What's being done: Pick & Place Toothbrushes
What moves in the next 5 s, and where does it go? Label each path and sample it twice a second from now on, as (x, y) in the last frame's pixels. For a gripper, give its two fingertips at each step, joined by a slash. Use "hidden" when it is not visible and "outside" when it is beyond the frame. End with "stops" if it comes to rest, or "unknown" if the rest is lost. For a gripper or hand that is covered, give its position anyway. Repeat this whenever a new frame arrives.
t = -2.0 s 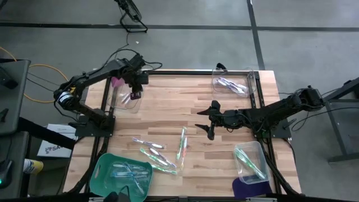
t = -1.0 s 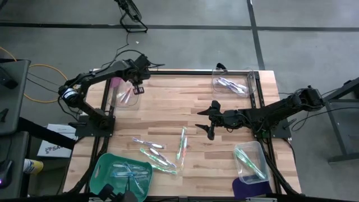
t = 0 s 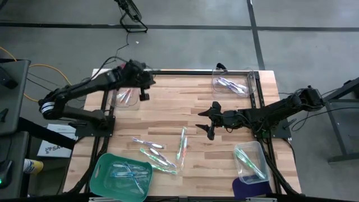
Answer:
green wrapped toothbrush: (181, 143) (181, 143) (181, 143) (181, 143) (181, 143) (181, 143) (181, 143) (180, 143) (179, 143) (182, 136) (201, 130)
robot's left gripper: (154, 81)/(154, 81) (159, 93)/(159, 93) (154, 95)/(154, 95) (150, 96)/(150, 96) stops
robot's right gripper: (196, 124)/(198, 115) (199, 131)/(201, 123) (199, 137)/(199, 128) (187, 136)/(185, 126) (188, 136)/(186, 126) (192, 132)/(187, 124) (188, 132)/(183, 128) (187, 132)/(183, 130) (186, 132)/(185, 131) (188, 125)/(188, 125) (214, 132)/(214, 132)

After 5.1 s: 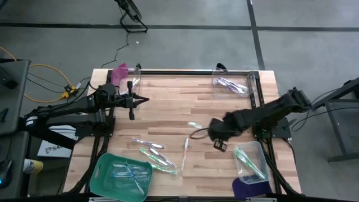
green wrapped toothbrush: (205, 128) (234, 145) (247, 157) (249, 161) stops
robot's right gripper: (220, 135)/(221, 135) (250, 157)/(250, 157) (263, 171)/(264, 171) (265, 170)/(265, 170) (263, 172)/(263, 171) (258, 170)/(259, 170) (261, 173)/(265, 169) (253, 168)/(259, 163) (227, 146)/(231, 139) (203, 144)/(201, 136) (198, 143)/(193, 138)

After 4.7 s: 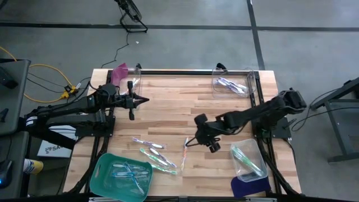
orange wrapped toothbrush: (185, 153) (185, 153) (185, 153) (185, 153) (183, 151) (182, 141) (185, 122) (189, 102) (185, 98) (181, 97) (176, 101)
purple wrapped toothbrush: (162, 157) (162, 157) (162, 157) (162, 157) (157, 151) (149, 141) stops
purple wrapped toothbrush: (149, 143) (149, 143) (149, 143) (149, 143) (143, 142) (134, 140) stops
robot's left gripper: (149, 99)/(149, 99) (149, 99)/(149, 100) (149, 101)/(149, 101) (149, 101)/(149, 101) (148, 101)/(148, 101) (149, 101)/(149, 101) (151, 100)/(151, 100) (158, 99)/(158, 99) (163, 98)/(163, 99) (166, 92)/(167, 101) (167, 93)/(167, 102)
robot's right gripper: (200, 142)/(197, 134) (193, 144)/(187, 139) (188, 144)/(182, 140) (188, 147)/(183, 143) (187, 145)/(186, 144) (197, 140)/(197, 140) (197, 121)/(197, 121) (200, 105)/(200, 105) (195, 103)/(196, 102) (188, 101)/(188, 101) (179, 104)/(179, 103)

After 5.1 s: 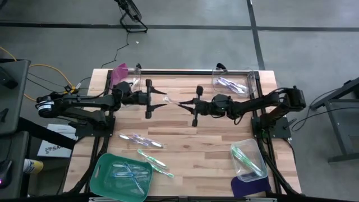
orange wrapped toothbrush: (175, 102) (169, 102) (165, 102) (162, 102) (158, 99) (148, 93) (132, 87) (123, 84) (125, 87) (127, 90) (127, 90)
robot's left gripper: (167, 94)/(167, 104) (167, 96)/(167, 105) (167, 98)/(166, 105) (167, 101)/(167, 102) (167, 100)/(167, 100) (162, 91)/(162, 92) (143, 81)/(143, 82) (130, 79)/(131, 79) (129, 82)/(130, 83) (130, 85)/(130, 85) (129, 83)/(131, 87)
robot's right gripper: (179, 104)/(179, 104) (171, 103)/(171, 103) (167, 102)/(167, 102) (167, 104)/(167, 102) (167, 109)/(170, 101) (173, 114)/(176, 105) stops

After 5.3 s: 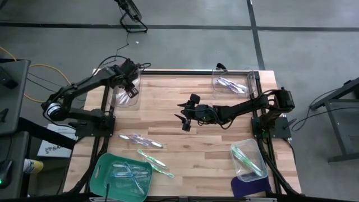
purple wrapped toothbrush: (149, 141) (149, 141) (149, 141) (149, 141) (149, 141) (149, 141) (149, 141) (149, 141) (149, 141) (154, 135) (163, 122)
robot's left gripper: (128, 82)/(130, 86) (129, 80)/(131, 84) (134, 89)/(135, 94) (141, 106)/(140, 111) (143, 117)/(141, 121) (141, 129)/(138, 133) (138, 134)/(136, 138) (138, 134)/(136, 137) (138, 134)/(137, 136) (143, 131)/(142, 132) (157, 117)/(156, 118)
robot's right gripper: (175, 114)/(178, 106) (176, 114)/(178, 106) (176, 116)/(178, 107) (179, 120)/(181, 112) (186, 126)/(188, 117) stops

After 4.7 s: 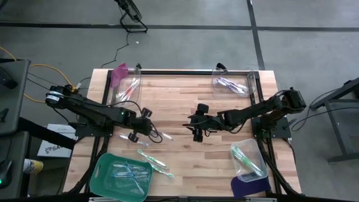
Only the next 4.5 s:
purple wrapped toothbrush: (157, 132) (168, 116) (175, 111) (180, 110) (181, 112) (187, 106) (212, 90) (235, 80) (238, 78) (235, 78)
robot's left gripper: (148, 126)/(148, 127) (157, 110)/(157, 111) (165, 102)/(165, 103) (171, 106)/(171, 107) (171, 106)/(171, 108) (170, 102)/(170, 107) (166, 90)/(165, 95) (163, 85)/(163, 91) (165, 86)/(165, 92) (166, 88)/(166, 94)
robot's right gripper: (187, 127)/(188, 118) (190, 122)/(193, 113) (186, 116)/(190, 108) (184, 118)/(187, 109) (185, 118)/(185, 114) (187, 111)/(187, 109) (209, 88)/(211, 87) (234, 77)/(236, 76) (240, 78)/(241, 77) (240, 76)/(241, 76)

